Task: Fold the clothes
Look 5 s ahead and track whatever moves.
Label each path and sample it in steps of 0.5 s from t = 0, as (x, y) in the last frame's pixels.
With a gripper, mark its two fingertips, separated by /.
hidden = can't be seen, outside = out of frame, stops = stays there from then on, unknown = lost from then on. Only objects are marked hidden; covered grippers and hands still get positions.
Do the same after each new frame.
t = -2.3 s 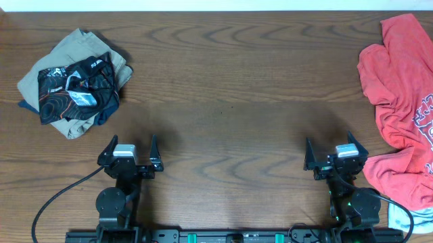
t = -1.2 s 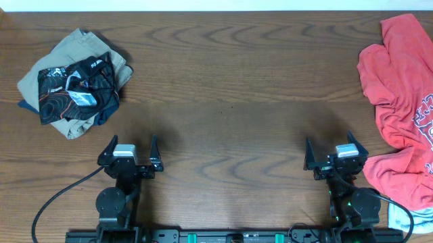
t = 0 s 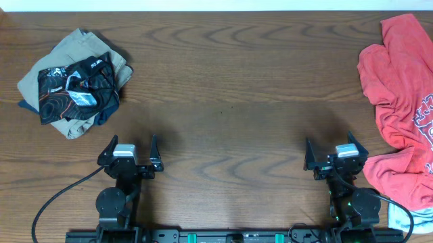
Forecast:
red printed T-shirt: (404, 111) (404, 111) (404, 111) (404, 111) (404, 111) (404, 111) (404, 111) (404, 111) (404, 111) (400, 109) (390, 104)
light blue garment: (413, 201) (413, 201) (413, 201) (413, 201) (413, 201) (413, 201) (413, 201) (413, 201) (413, 201) (410, 199) (404, 194)
robot's right gripper: (308, 139)/(346, 133) (308, 138)/(346, 132) (308, 138)/(346, 133) (308, 138)/(346, 133) (309, 139)/(346, 134) (312, 134)/(350, 131) (323, 131)/(360, 137) (358, 152)/(387, 172) (365, 162)/(380, 173) (371, 169)/(371, 169) (320, 116)/(320, 116)

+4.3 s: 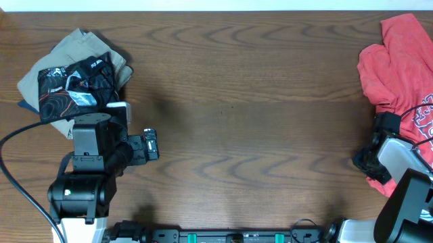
red printed T-shirt: (404, 111) (394, 106) (379, 104) (349, 108) (349, 109) (349, 109) (348, 106) (328, 93) (277, 93) (256, 89) (248, 87)
light blue garment: (413, 201) (406, 196) (399, 190) (386, 183) (384, 183) (384, 183) (379, 182) (351, 176) (310, 172) (286, 173) (318, 160)
robot's left gripper: (119, 135)/(156, 133) (119, 134)/(156, 132) (119, 134)/(156, 132) (126, 138)/(158, 127) (182, 142)/(208, 130) (234, 151)/(259, 139) (264, 144)/(265, 143) (228, 67)/(228, 67) (141, 70)/(141, 70) (135, 73)/(135, 73) (118, 80)/(119, 80)
robot's right gripper: (375, 174)/(375, 174) (367, 116)/(367, 116) (254, 108)/(256, 107) (273, 116)/(306, 112) (327, 122)/(363, 132) (332, 127)/(368, 138) (332, 127)/(368, 139) (331, 128)/(365, 137) (314, 140)/(316, 140) (265, 158)/(265, 158) (327, 138)/(328, 139)

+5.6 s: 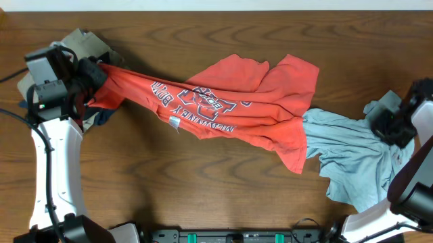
red printed T-shirt: (229, 103) (234, 105) (231, 105) (231, 105) (231, 105) (231, 105) (224, 105) (210, 106) (207, 109) (209, 111) (212, 113)
light blue garment: (361, 151) (361, 151) (361, 151) (361, 151) (361, 151) (361, 151) (358, 149) (353, 146) (354, 147) (362, 147) (369, 148)
robot's left gripper: (96, 68)/(98, 65) (156, 127)/(180, 111) (231, 149)/(255, 143) (262, 149)/(264, 148) (254, 147)/(267, 141) (265, 149)/(279, 144) (229, 161)/(229, 161) (130, 143)/(130, 143) (124, 145)/(125, 145) (124, 146)/(125, 146) (126, 156)/(127, 155)
robot's right gripper: (376, 133)/(379, 136) (332, 121)/(338, 123) (329, 123)/(336, 125) (330, 123)/(337, 125) (331, 123)/(338, 125) (331, 124)/(338, 126) (333, 125)/(340, 127) (309, 128)/(313, 128) (288, 147)/(292, 146) (285, 137)/(291, 136) (373, 127)/(381, 131)

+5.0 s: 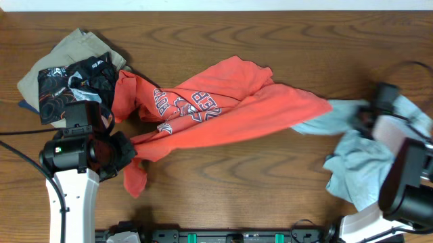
red printed T-shirt: (212, 113) (212, 116) (212, 116) (212, 116) (212, 116) (212, 116) (213, 115) (223, 106) (243, 102) (257, 110) (249, 54)
light blue garment: (369, 148) (383, 157) (385, 158) (391, 160) (396, 164) stops
robot's left gripper: (126, 156)/(127, 155) (134, 163)/(135, 162) (134, 161)/(135, 161) (135, 159)/(136, 159) (135, 159)/(136, 158) (135, 159)/(136, 158) (135, 158)/(136, 158) (126, 107)/(126, 107) (82, 88)/(83, 88) (116, 60)/(117, 59) outside
robot's right gripper: (373, 127)/(381, 131) (370, 117)/(379, 124) (321, 117)/(330, 119) (383, 118)/(395, 127) (330, 119)/(346, 128) (296, 119)/(311, 123) (308, 134)/(308, 134) (364, 84)/(364, 84) outside (404, 60)/(404, 60) outside

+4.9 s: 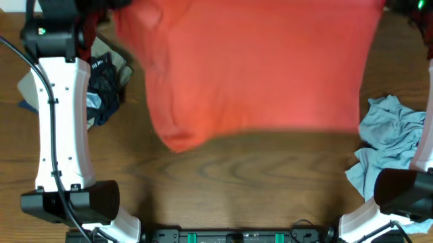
red printed T-shirt: (249, 62) (250, 22) (253, 54) (254, 98) (250, 100) (248, 89) (248, 87) (248, 87) (247, 90) (243, 105) (241, 110)
robot's left gripper: outside outside (165, 111)/(166, 111) (163, 173)/(164, 172) (152, 162)/(152, 161) (148, 119)/(148, 119) (142, 108)/(161, 99) (139, 137)/(160, 128) (145, 138)/(154, 134) (133, 158)/(134, 158) (125, 164)/(128, 162)
robot's right gripper: outside outside (363, 98)/(363, 98) (351, 155)/(351, 155) (361, 146)/(361, 146) (356, 115)/(356, 115) (350, 87)/(369, 97) (343, 117)/(358, 124) (348, 132)/(348, 132) (355, 142)/(355, 142) (353, 150)/(356, 152)

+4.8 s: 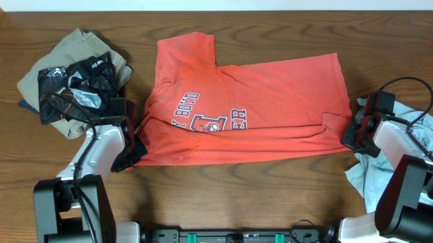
robot's left gripper: (127, 161)/(129, 160) (125, 151)/(132, 147) (150, 146)/(158, 144) (152, 148)/(162, 145) (151, 148)/(163, 144) stops
robot's right gripper: (354, 146)/(355, 146) (356, 136)/(368, 142) (362, 121)/(362, 121) (385, 140)/(386, 141) (351, 101)/(365, 107) (316, 112)/(332, 111) (320, 121)/(333, 121) (322, 124)/(329, 124) stops

